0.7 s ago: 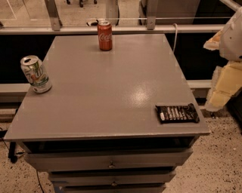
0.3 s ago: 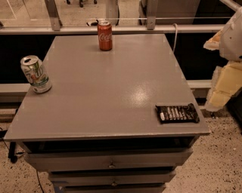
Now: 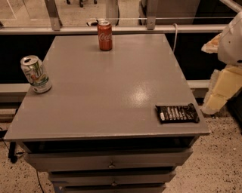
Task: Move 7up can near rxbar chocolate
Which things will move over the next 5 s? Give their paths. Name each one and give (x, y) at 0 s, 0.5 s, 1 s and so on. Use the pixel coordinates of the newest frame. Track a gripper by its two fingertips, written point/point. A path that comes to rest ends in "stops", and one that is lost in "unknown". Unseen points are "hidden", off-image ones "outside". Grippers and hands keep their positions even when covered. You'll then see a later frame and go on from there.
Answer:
7up can: (36, 74) (36, 74) (36, 74) (36, 74) (36, 74) (36, 74) (36, 74) (36, 74) (36, 74) (36, 73) (44, 72)
robot gripper: (206, 111)/(203, 49) (174, 103)/(175, 51) (138, 91)/(144, 47) (122, 87)/(129, 47) (102, 81)/(112, 43) (82, 74)/(93, 38) (59, 73)/(71, 38) (43, 78)/(56, 45) (31, 79)/(44, 50) (24, 76)/(37, 54) (32, 73)/(45, 56)

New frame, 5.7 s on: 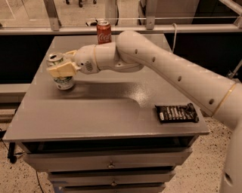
7up can: (60, 71) (98, 65) (135, 65) (168, 70) (180, 76) (182, 80) (180, 82) (177, 84) (176, 85) stops
robot gripper: (49, 70)/(62, 55) (86, 64)/(100, 48) (123, 66)/(139, 49) (157, 71)/(174, 55) (169, 76)/(187, 61) (172, 80)/(190, 66) (170, 83)/(189, 69) (167, 87)/(187, 71) (172, 96)/(192, 73) (181, 107)/(201, 74) (184, 111)/(205, 74)

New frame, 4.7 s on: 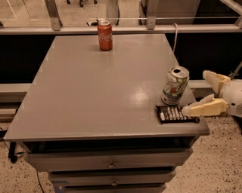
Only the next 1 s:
robot gripper: (184, 111)/(205, 74) (186, 108)/(205, 70) (193, 96)/(207, 58)

